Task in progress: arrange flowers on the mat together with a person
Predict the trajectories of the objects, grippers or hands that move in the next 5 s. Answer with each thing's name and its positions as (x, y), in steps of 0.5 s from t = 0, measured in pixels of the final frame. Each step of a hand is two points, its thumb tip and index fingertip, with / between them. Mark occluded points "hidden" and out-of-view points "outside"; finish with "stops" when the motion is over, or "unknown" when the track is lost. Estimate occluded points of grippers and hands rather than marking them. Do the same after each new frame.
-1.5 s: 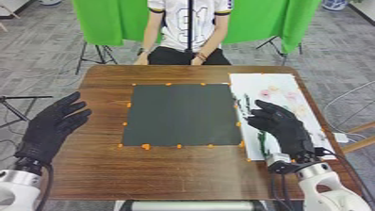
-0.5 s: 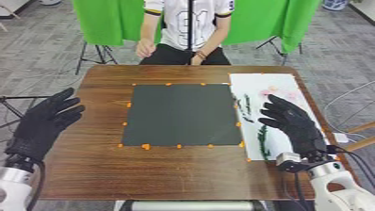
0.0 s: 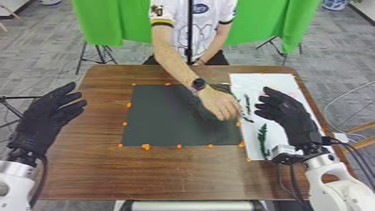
green leafy sprig: (264, 142) (214, 136) (164, 130) (151, 129) (148, 130) stops
left robot hand: (69, 96)/(74, 84) (71, 97)/(77, 86) (73, 98)/(79, 88) (72, 99)/(78, 88) (71, 100)/(77, 89) (71, 101)/(77, 90) (69, 103)/(75, 91) stops
right robot hand: (265, 105)/(264, 88) (264, 107)/(263, 91) (264, 109)/(263, 94) (261, 110)/(260, 95) (258, 111)/(257, 96) (264, 113)/(263, 96) (305, 125)/(298, 114) (307, 139)/(315, 129) (307, 147)/(323, 137) (305, 147)/(317, 137) (304, 146)/(311, 138)
human hand on the left: (238, 108)/(241, 117) (199, 112)/(201, 119) (160, 116)/(161, 121) (150, 118)/(151, 123) (148, 106)/(148, 113) (149, 52)/(144, 59) (149, 63)/(140, 67) stops

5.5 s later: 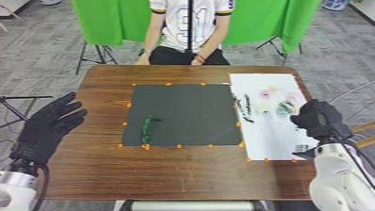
branched sprig with buds: (295, 113) (205, 110) (181, 124) (178, 128) (173, 129) stops
left robot hand: (69, 105)/(75, 94) (72, 107)/(78, 96) (73, 106)/(79, 95) (75, 106)/(81, 95) (77, 107)/(83, 95) (77, 107)/(83, 96) (76, 107)/(82, 95) (74, 106)/(80, 95) (72, 106)/(78, 95) (68, 108)/(73, 96) (63, 109)/(69, 98)
right robot hand: (291, 118)/(301, 111) (207, 115)/(213, 106) (183, 127)/(185, 117) (181, 131)/(181, 122) (177, 132)/(177, 123) (176, 133)/(177, 121) (183, 131)/(181, 117) (197, 123)/(191, 111) (212, 116)/(202, 105) (248, 115)/(243, 102) (284, 114)/(284, 98)
human hand on the left: (148, 63)/(140, 68) (148, 63)/(140, 68) (148, 63)/(140, 68) (148, 63)/(140, 68) (148, 63)/(140, 68) (148, 63)/(140, 68) (148, 63)/(140, 68) (148, 63)/(140, 68) (148, 63)/(140, 68) (155, 55)/(149, 61) (162, 47)/(159, 55)

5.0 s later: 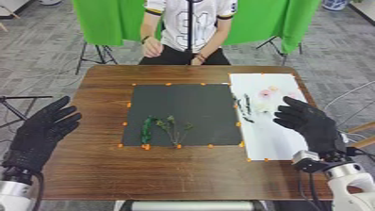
dark forked sprig: (244, 108) (244, 108) (239, 108) (230, 114) (220, 120) (210, 127) stops
left robot hand: (63, 109)/(69, 98) (65, 108)/(71, 97) (70, 105)/(76, 94) (70, 105)/(76, 94) (69, 105)/(74, 93) (67, 104)/(72, 93) (64, 104)/(69, 92) (59, 101)/(64, 90) stops
right robot hand: (284, 114)/(284, 98) (285, 110)/(286, 95) (281, 112)/(280, 98) (277, 112)/(276, 97) (274, 112)/(272, 96) (271, 111)/(269, 94) (270, 111)/(268, 94) (268, 110)/(267, 93) (263, 108)/(263, 91) (263, 106)/(268, 92) (261, 108)/(263, 95)
human hand on the left: (162, 47)/(159, 55) (234, 93)/(235, 99) (247, 109)/(246, 114) (237, 118)/(236, 123) (225, 127)/(225, 133) (213, 136)/(214, 142) (195, 106)/(193, 113) (143, 62)/(133, 65) (144, 64)/(136, 68) stops

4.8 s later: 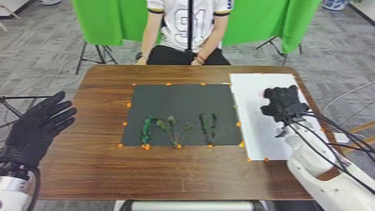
white flower: hidden hidden (243, 100) (164, 95) (129, 117) (129, 127) (132, 128) (135, 129) stops
left robot hand: (59, 104)/(64, 93) (57, 103)/(62, 92) (55, 102)/(60, 91) (57, 101)/(62, 90) (56, 100)/(62, 89) (58, 97)/(64, 86) (58, 97)/(64, 86) (57, 98)/(63, 87) (56, 102)/(62, 90) (57, 104)/(62, 93) (59, 104)/(64, 93)
right robot hand: (262, 109)/(265, 96) (259, 107)/(260, 94) (240, 104)/(238, 90) (168, 100)/(159, 86) (131, 120)/(120, 109) (128, 130)/(115, 121) (130, 131)/(116, 119) (133, 124)/(118, 109) (156, 102)/(142, 86) (248, 82)/(237, 67) (268, 110)/(266, 92)

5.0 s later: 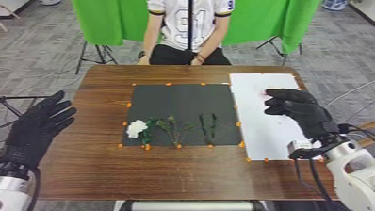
blue flower: hidden hidden (244, 85) (217, 92) (183, 101) (150, 110) stops
left robot hand: (59, 104)/(64, 93) (61, 105)/(66, 94) (63, 106)/(69, 95) (66, 106)/(72, 95) (69, 105)/(75, 94) stops
right robot hand: (268, 110)/(266, 92) (268, 113)/(266, 97) (267, 117)/(265, 101) (267, 116)/(265, 100) (267, 113)/(265, 98) (267, 111)/(265, 96) (275, 108)/(273, 92) (282, 105)/(281, 89) (288, 109)/(288, 95) (294, 113)/(296, 100) (276, 115)/(277, 103)
human hand on the left: (148, 64)/(140, 69) (192, 70)/(187, 75) (236, 76)/(235, 81) (218, 85)/(217, 90) (184, 95)/(182, 101) (151, 105)/(147, 111) (150, 84)/(144, 89) (148, 63)/(140, 67) stops

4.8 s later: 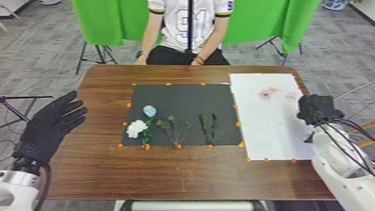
cream flower: (302, 111) (244, 111) (186, 110) (162, 120) (163, 119) (165, 118) stops
right robot hand: (298, 115)/(301, 104) (242, 114)/(241, 102) (187, 114)/(180, 100) (164, 123)/(153, 110) (164, 123)/(153, 108) (168, 117)/(157, 101) (193, 105)/(180, 90) (252, 103)/(243, 87) (279, 108)/(277, 91) (277, 111)/(275, 96) (276, 110)/(274, 94)
human hand on the left: (145, 64)/(138, 68) (145, 64)/(138, 68) (145, 64)/(138, 68) (145, 64)/(138, 68) (145, 64)/(138, 68) (145, 64)/(138, 68) (145, 64)/(138, 68) (145, 64)/(138, 68) (160, 57)/(155, 63) (183, 46)/(183, 55) (268, 86)/(270, 94)

